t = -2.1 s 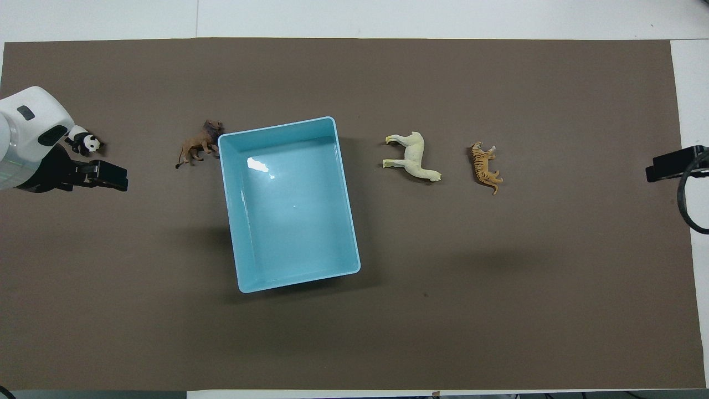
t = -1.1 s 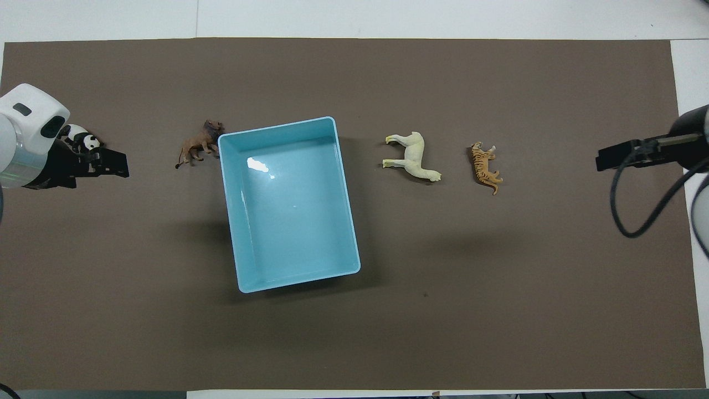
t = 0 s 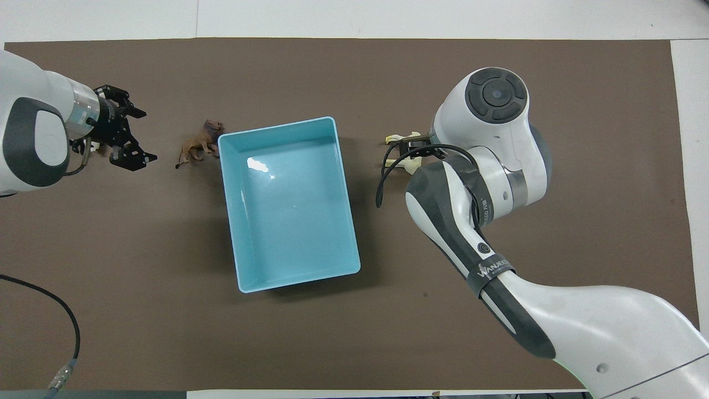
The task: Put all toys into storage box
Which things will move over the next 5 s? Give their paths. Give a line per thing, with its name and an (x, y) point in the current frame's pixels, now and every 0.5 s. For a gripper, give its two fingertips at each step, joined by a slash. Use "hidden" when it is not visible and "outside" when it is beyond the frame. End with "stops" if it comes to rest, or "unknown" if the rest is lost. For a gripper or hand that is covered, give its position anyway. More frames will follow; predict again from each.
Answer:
brown toy lion: (201, 144) (201, 144) (201, 144) (201, 144) (196, 133) (207, 107) (284, 149) (304, 187) (304, 187) (306, 185) (313, 180)
cream toy llama: (411, 157) (411, 157) (411, 157) (411, 157) (411, 157) (411, 157) (413, 156) (426, 139) (402, 119) (357, 117) hidden
robot's left gripper: (139, 116)/(149, 156) (168, 118)/(189, 149) (186, 131)/(207, 161) (193, 140)/(208, 161) (182, 128)/(195, 147) (192, 102)/(204, 125) (274, 147)/(279, 173) (215, 128)/(210, 174) (78, 125)/(57, 166) (81, 128)/(50, 157) (88, 118)/(61, 147)
robot's right gripper: (457, 150)/(415, 153) (439, 153)/(400, 153) (438, 154)/(399, 154) (437, 156)/(398, 156) (437, 156)/(399, 157) (433, 157)/(397, 158) (427, 162)/(394, 162) (439, 124)/(422, 124) (440, 108)/(422, 107) (307, 147)/(284, 145) (276, 190)/(247, 190)

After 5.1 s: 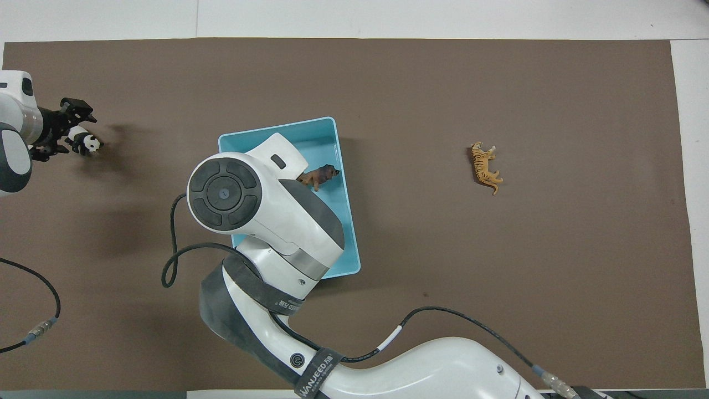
brown toy lion: (315, 178) (309, 157) stops
toy panda: (83, 141) (84, 142) (86, 143) (180, 143) (247, 159) (296, 173) stops
orange toy tiger: (485, 166) hidden hidden (485, 166) (485, 166) (484, 165) (466, 160) (387, 167) hidden hidden hidden
robot's left gripper: (89, 119)/(63, 147) (96, 134)/(71, 160) (97, 135)/(80, 150) (188, 133)/(169, 155) (278, 173)/(263, 194) (245, 155)/(216, 193) (137, 158)/(89, 181) (113, 181)/(58, 196) (105, 194)/(51, 200) (104, 198)/(50, 202) (98, 211)/(42, 215)
robot's right gripper: (281, 191)/(242, 190) (352, 149)/(303, 145) (487, 96)/(443, 92) (509, 134)/(470, 129) (497, 146)/(460, 142) (493, 156)/(461, 155) (476, 158)/(455, 157) (419, 146)/(392, 144) (303, 197)/(275, 196) (292, 226)/(257, 223) (326, 188)/(280, 179)

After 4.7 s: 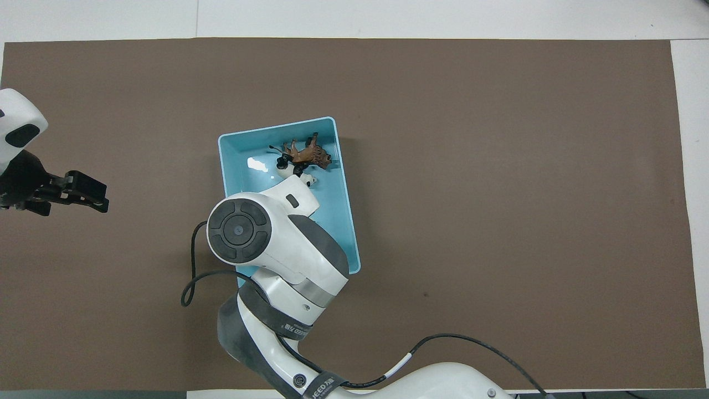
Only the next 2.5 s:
robot's left gripper: (102, 205)/(47, 209) (99, 205)/(43, 208) (102, 203)/(48, 206) (105, 198)/(50, 201) (113, 192)/(58, 194) (110, 191)/(55, 194)
robot's right gripper: (299, 224)/(255, 219) (388, 148)/(339, 140) (532, 94)/(480, 94) (639, 85)/(583, 80) (701, 147)/(636, 143) outside/(651, 187)

